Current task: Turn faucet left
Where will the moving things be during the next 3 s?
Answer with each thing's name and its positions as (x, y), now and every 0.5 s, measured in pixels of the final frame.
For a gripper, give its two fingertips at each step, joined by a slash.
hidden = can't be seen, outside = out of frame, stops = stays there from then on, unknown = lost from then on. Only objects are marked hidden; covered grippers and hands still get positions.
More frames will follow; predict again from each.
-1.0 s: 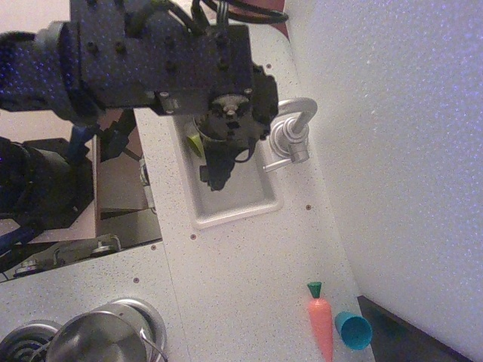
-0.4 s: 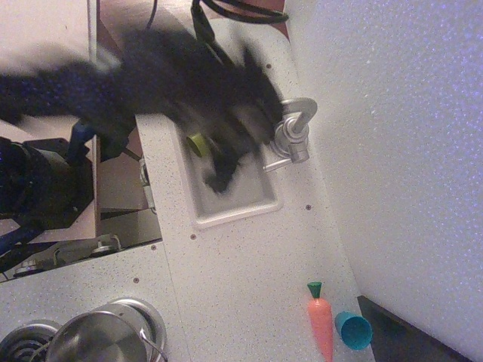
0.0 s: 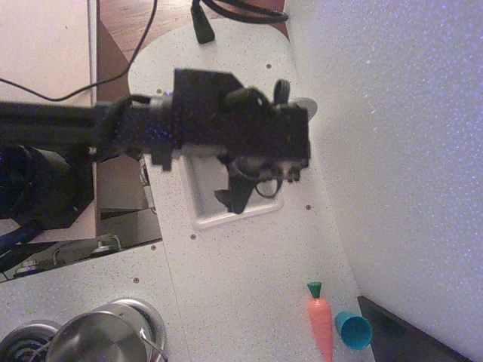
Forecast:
silver faucet spout: (288, 115) hidden hidden (289, 105) (290, 101) stops
black robot gripper: (217, 195)/(213, 149) (231, 183)/(227, 143) (237, 169)/(232, 128) (221, 148)/(218, 111) (225, 139)/(221, 104) (234, 121)/(225, 87) (243, 103)/(229, 69)

